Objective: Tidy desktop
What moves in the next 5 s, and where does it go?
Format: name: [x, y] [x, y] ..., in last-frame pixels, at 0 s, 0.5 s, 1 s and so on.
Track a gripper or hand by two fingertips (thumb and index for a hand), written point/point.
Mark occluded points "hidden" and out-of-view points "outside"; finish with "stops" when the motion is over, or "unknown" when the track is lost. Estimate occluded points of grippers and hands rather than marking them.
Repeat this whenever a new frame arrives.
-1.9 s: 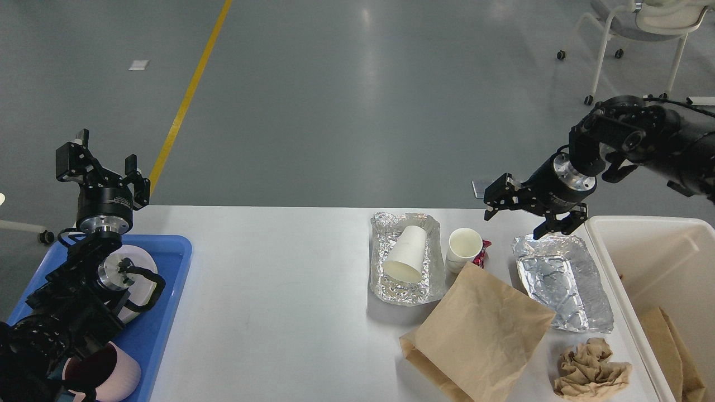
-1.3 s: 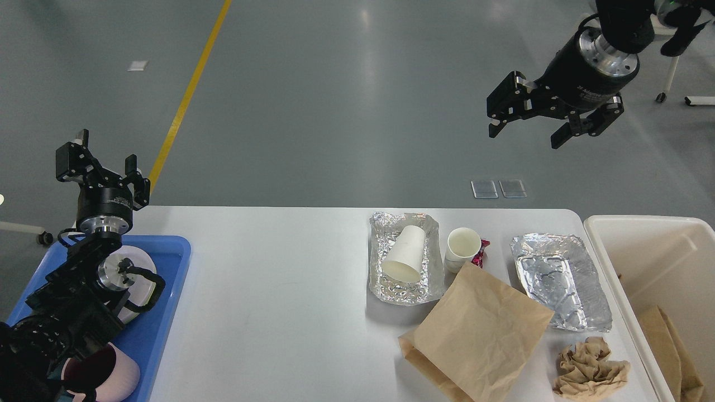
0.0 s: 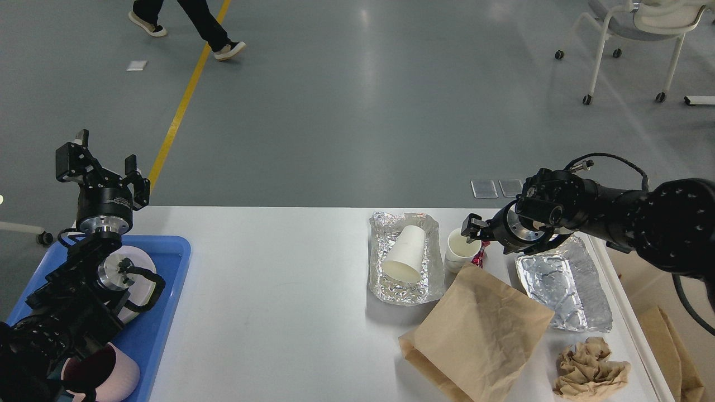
white paper cup: [463, 249] [460, 251] [459, 247] [473, 180] [507, 95] [623, 131] [696, 243] hidden hidden hidden hidden
robot's right gripper: [471, 237]/[504, 247] [470, 246]/[480, 250] [475, 250]/[475, 250] [479, 208]/[479, 208] [533, 85]/[533, 85] [655, 128]/[655, 128] outside [704, 227]/outside [546, 132]/[595, 146] [505, 192]/[566, 200] [519, 282]/[573, 298]

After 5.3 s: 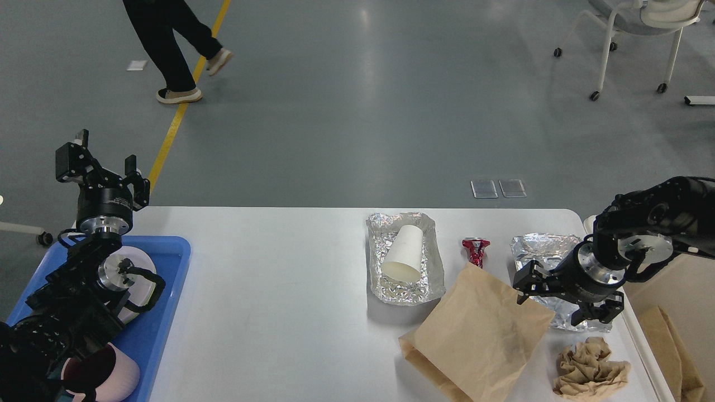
robot's right gripper: [520, 300]/[569, 319] [511, 315]/[557, 337] [523, 326]/[540, 335] [531, 333]/[534, 335] [529, 331]/[551, 342] [538, 299]/[567, 313] [535, 295]/[568, 291] [514, 302]/[556, 290] [505, 307]/[546, 295] [519, 311]/[519, 311] [521, 305]/[521, 305]

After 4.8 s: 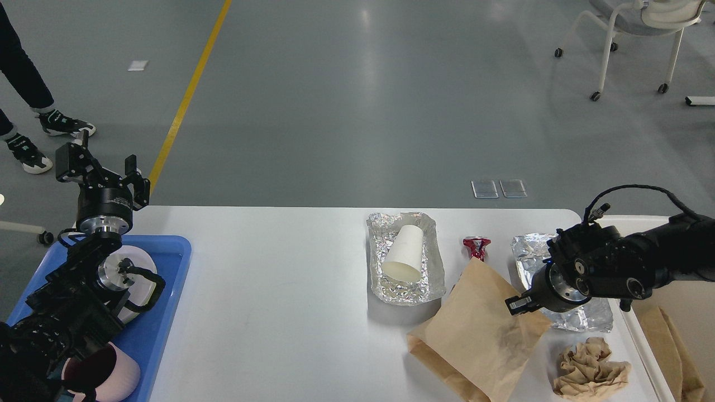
flat brown paper bag: [479, 331] [474, 310] [477, 303] [467, 274] [462, 254] [450, 158] [515, 75] [659, 185] [696, 277] [674, 358] [674, 361]
crinkled foil tray: [406, 259] [401, 250] [397, 244] [387, 226] [385, 220] [385, 220] [385, 220] [385, 220] [385, 220] [385, 220] [393, 227]
white paper cup: [404, 255] [400, 246] [396, 240] [387, 224] [387, 218] [387, 218] [387, 218] [387, 218] [387, 218] [387, 218] [393, 225]
crushed red can: [477, 262] [490, 254] [490, 254] hidden hidden [490, 254] stops
robot's right gripper: [520, 308]/[520, 308] [519, 294]/[519, 294] [521, 296]/[521, 296] [507, 269]/[507, 269] [496, 257]/[496, 257] [479, 163]/[479, 163] [558, 71]/[558, 71] [689, 175]/[689, 175] outside [685, 221]/outside [567, 164]/[611, 186]

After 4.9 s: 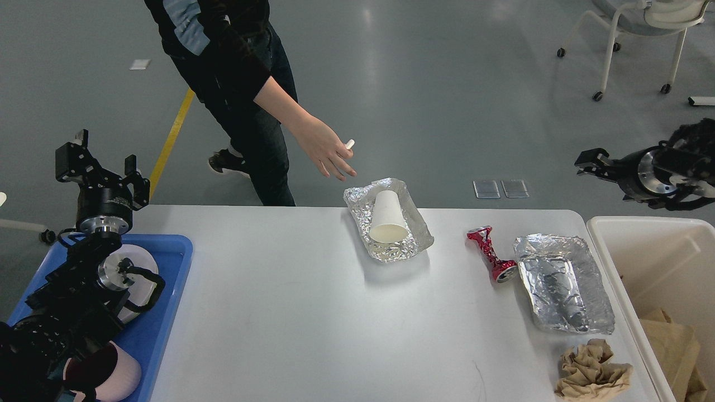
crinkled foil tray: [385, 220] [421, 256] [428, 262] [428, 262] [428, 262] [428, 262] [418, 273] [422, 238] [461, 153] [554, 150] [706, 252]
white paper cup: [387, 218] [420, 252] [426, 258] [426, 258] [426, 258] [426, 258] [422, 265] [413, 237] [445, 160] [540, 162] [690, 260]
human hand: [351, 154]/[355, 174] [376, 173]/[381, 192] [299, 22]/[303, 36] outside outside outside outside outside outside outside outside
robot's right gripper: [590, 169]/[632, 193] [509, 172]/[562, 187] [488, 176]/[550, 187] [484, 266]/[524, 293] [452, 286]/[483, 318] [452, 297]/[465, 310] [458, 301]/[458, 301] [467, 267]/[467, 267] [519, 178]/[519, 178] [612, 175]/[612, 175] outside

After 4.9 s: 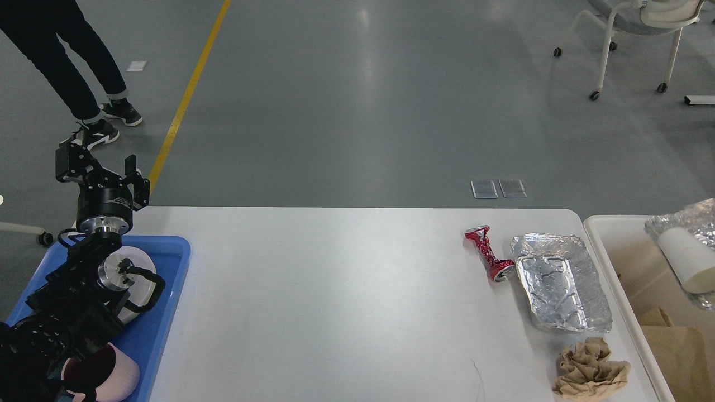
rectangular aluminium foil tray: [562, 283] [562, 283] [562, 283] [562, 283] [562, 283] [562, 283] [562, 283] [570, 277] [583, 255] [610, 204] [659, 222]
robot's right gripper: outside outside [622, 193]/[671, 215] [508, 186]/[567, 193] [534, 178]/[591, 192] [589, 264]/[638, 285] [580, 282]/[622, 298] [598, 300]/[598, 300] [602, 294]/[602, 294] [627, 216]/[627, 216] [638, 120]/[638, 120]

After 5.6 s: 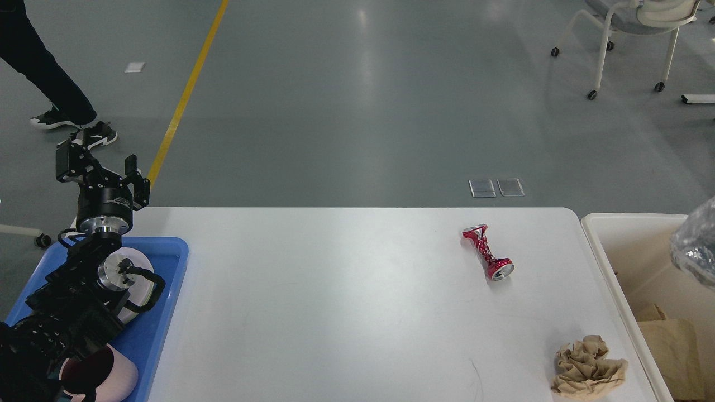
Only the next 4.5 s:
crushed red can: [490, 254] [490, 254] [490, 254] [490, 254] [490, 254] [489, 253] [488, 254] [490, 254] [493, 254] [549, 149]
rectangular aluminium foil tray: [714, 243] [680, 320] [661, 361] [661, 361] [661, 361] hidden hidden hidden hidden [661, 361]
robot's right gripper: outside [683, 273]/outside [511, 178]/[555, 194] [449, 141]/[508, 150] [477, 231]/[522, 226] [474, 237]/[512, 229] [478, 248]/[513, 241] [486, 265]/[511, 259] [497, 264]/[502, 263] [542, 166]/[547, 167]

